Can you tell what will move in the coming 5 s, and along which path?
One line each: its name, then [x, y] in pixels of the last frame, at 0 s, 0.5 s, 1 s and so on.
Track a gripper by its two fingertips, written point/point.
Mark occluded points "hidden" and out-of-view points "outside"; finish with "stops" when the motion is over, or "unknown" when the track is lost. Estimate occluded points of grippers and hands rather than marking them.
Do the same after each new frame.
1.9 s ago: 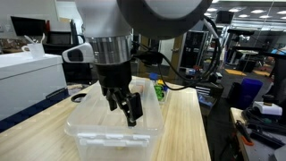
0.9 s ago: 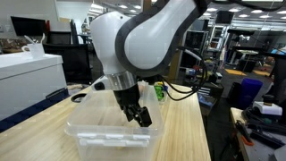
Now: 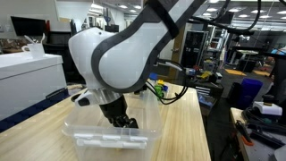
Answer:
yellow toy block: [124, 141] [125, 141] [132, 124] [140, 102] [149, 80] [154, 77] [147, 90] [134, 93] [137, 79] [139, 63] [147, 53]
large clear plastic bin: [113, 123] [115, 123] [115, 123] [115, 123] [115, 123] [115, 123] [111, 124] [85, 124] stops
black robot gripper: [133, 144]/[118, 134] [128, 143]/[122, 137] [133, 125]/[130, 121] [141, 103]/[140, 99] [148, 82]/[150, 78] [152, 79]/[154, 75] [145, 92]/[147, 88] [133, 97]/[134, 90] [135, 81]/[137, 77] [136, 64]/[139, 60] [143, 53]/[146, 51]

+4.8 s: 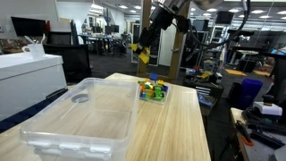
yellow toy block: [141, 53] [156, 54] [158, 61] [158, 68] [158, 74] [158, 76] [158, 76] [158, 77] [155, 84] stops
black robot gripper: [137, 53]/[140, 51] [151, 54]/[155, 52] [153, 59]/[158, 59] [154, 67]/[160, 66] [153, 72]/[160, 72] [153, 73]/[160, 73] [153, 73]/[160, 73] [153, 73]/[161, 73] [150, 72]/[163, 73] stops

